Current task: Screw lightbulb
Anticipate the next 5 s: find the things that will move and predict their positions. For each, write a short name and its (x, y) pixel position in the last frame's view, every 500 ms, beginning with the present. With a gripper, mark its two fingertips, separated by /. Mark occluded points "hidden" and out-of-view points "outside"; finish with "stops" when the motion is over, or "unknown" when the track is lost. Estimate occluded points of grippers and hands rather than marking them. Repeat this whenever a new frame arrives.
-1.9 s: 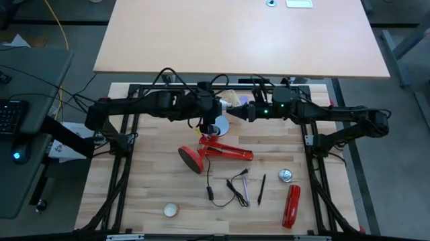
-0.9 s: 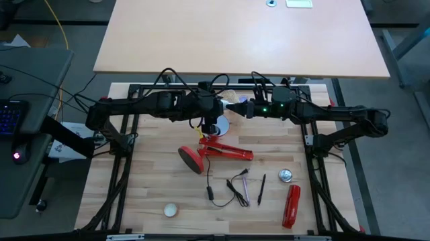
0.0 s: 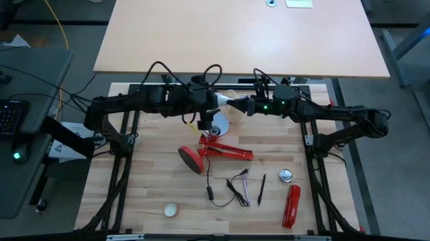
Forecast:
white light bulb: (220, 99) (228, 90) (226, 92) (225, 97) (224, 97) (222, 97) (216, 92) hidden hidden hidden hidden
robot's left gripper: (218, 91)/(220, 107) (196, 84)/(203, 98) (207, 87)/(210, 98) (219, 88)/(222, 99) (228, 92)/(230, 103) (229, 92)/(230, 102) (223, 90)/(225, 99) (211, 95)/(216, 102) (212, 119)/(215, 128) stops
robot's right gripper: (228, 101)/(229, 100) (237, 93)/(237, 91) (237, 96)/(236, 94) (236, 99)/(235, 97) (236, 101)/(234, 98) (236, 102)/(234, 100) (241, 101)/(238, 96) (258, 93)/(256, 88) (255, 105)/(255, 100) stops

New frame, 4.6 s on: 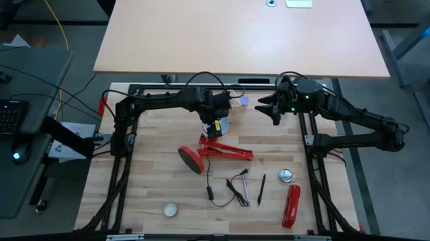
robot's left gripper: (214, 121)/(217, 130) (213, 122)/(215, 130) (215, 126)/(216, 134) (214, 127)/(217, 138) (214, 127)/(218, 138) (215, 123)/(219, 134) (219, 123)/(223, 137) (226, 114)/(230, 129) (212, 117)/(214, 133) (212, 126)/(212, 128) (212, 128)/(212, 128)
robot's right gripper: (256, 107)/(258, 101) (256, 107)/(259, 101) (256, 107)/(259, 101) (256, 108)/(259, 101) (256, 107)/(259, 101) (256, 107)/(259, 101) (256, 107)/(259, 101) (256, 107)/(259, 100) (251, 110)/(253, 105) (234, 119)/(234, 119) (222, 121)/(222, 121)

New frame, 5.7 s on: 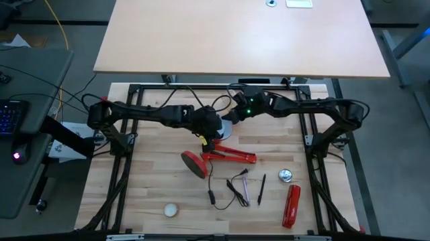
robot's left gripper: (220, 136)/(220, 136) (217, 135)/(217, 135) (219, 134)/(219, 134) (218, 129)/(218, 129) (217, 125)/(217, 125) (213, 109)/(213, 109) (216, 116)/(216, 116) (220, 131)/(220, 131) stops
robot's right gripper: (222, 117)/(222, 117) (217, 118)/(217, 118) (216, 121)/(216, 121) (220, 122)/(220, 122) (221, 122)/(221, 122) (225, 128)/(225, 128) (227, 110)/(227, 110) (219, 113)/(219, 113) (217, 115)/(217, 115) (216, 115)/(216, 115) (216, 119)/(216, 119)

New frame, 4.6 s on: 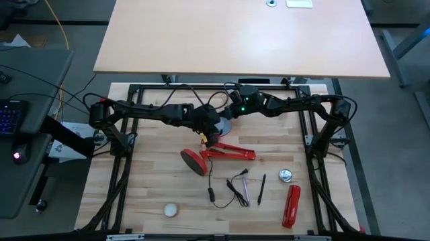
white light bulb: (218, 125) (217, 126) (215, 126) (208, 119) (208, 120) (208, 120) (208, 120) (208, 120) (208, 120) (223, 130) (223, 130)
red desk lamp with black cord: (216, 149) (215, 150) (214, 150) (209, 144) (209, 144) (209, 144) (209, 144) (209, 144) (209, 144) (216, 153) (217, 153)
robot's left gripper: (217, 131)/(217, 131) (216, 129)/(216, 129) (209, 122)/(209, 122) (205, 105)/(205, 105) (200, 89)/(200, 89) (204, 93)/(204, 93) (205, 103)/(205, 103) (190, 107)/(190, 107) (196, 114)/(196, 114) (209, 123)/(209, 123) (218, 105)/(218, 105)
robot's right gripper: (216, 115)/(216, 115) (216, 120)/(216, 120) (219, 122)/(219, 122) (218, 129)/(218, 129) (222, 112)/(222, 112) (220, 113)/(220, 113) (211, 123)/(211, 123) (211, 113)/(211, 113) (233, 110)/(233, 110) (243, 118)/(243, 118) (229, 136)/(229, 136)

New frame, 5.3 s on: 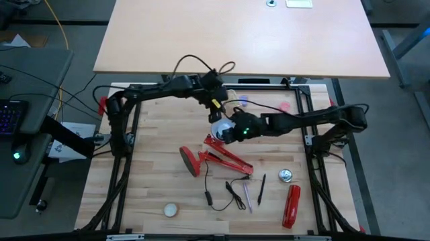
robot's left gripper: (225, 111)/(225, 111) (220, 113)/(220, 113) (193, 87)/(193, 87) (170, 77)/(170, 77) (168, 72)/(168, 72) (167, 71)/(167, 71) (211, 84)/(211, 84) (230, 110)/(230, 110) (228, 124)/(228, 124) (228, 116)/(228, 116) (222, 113)/(222, 113)
robot's right gripper: (223, 136)/(223, 136) (230, 134)/(230, 134) (279, 92)/(279, 92) (298, 80)/(298, 80) (298, 80)/(298, 80) (298, 80)/(298, 80) (249, 118)/(249, 118) (225, 139)/(225, 139) (225, 137)/(225, 137) (222, 135)/(222, 135) (222, 134)/(222, 134)

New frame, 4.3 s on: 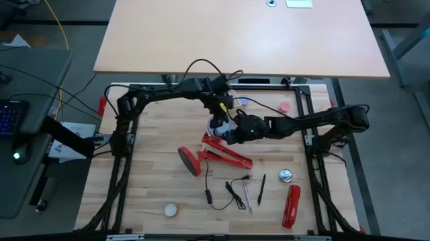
red desk lamp with black cord: (215, 151) (215, 152) (215, 152) (216, 153) (217, 156) (220, 157) (228, 155) stops
robot's left gripper: (228, 121)/(228, 121) (223, 111)/(223, 111) (223, 119)/(223, 119) (222, 118)/(222, 118) (220, 123)/(220, 123) (215, 131)/(215, 131) (216, 130)/(216, 130) (219, 108)/(219, 108) (221, 116)/(221, 116) (221, 117)/(221, 117) (217, 123)/(217, 123)
robot's right gripper: (222, 138)/(222, 138) (222, 133)/(222, 133) (221, 133)/(221, 133) (219, 135)/(219, 135) (222, 135)/(222, 135) (229, 129)/(229, 129) (234, 118)/(234, 118) (227, 130)/(227, 130) (223, 130)/(223, 130) stops

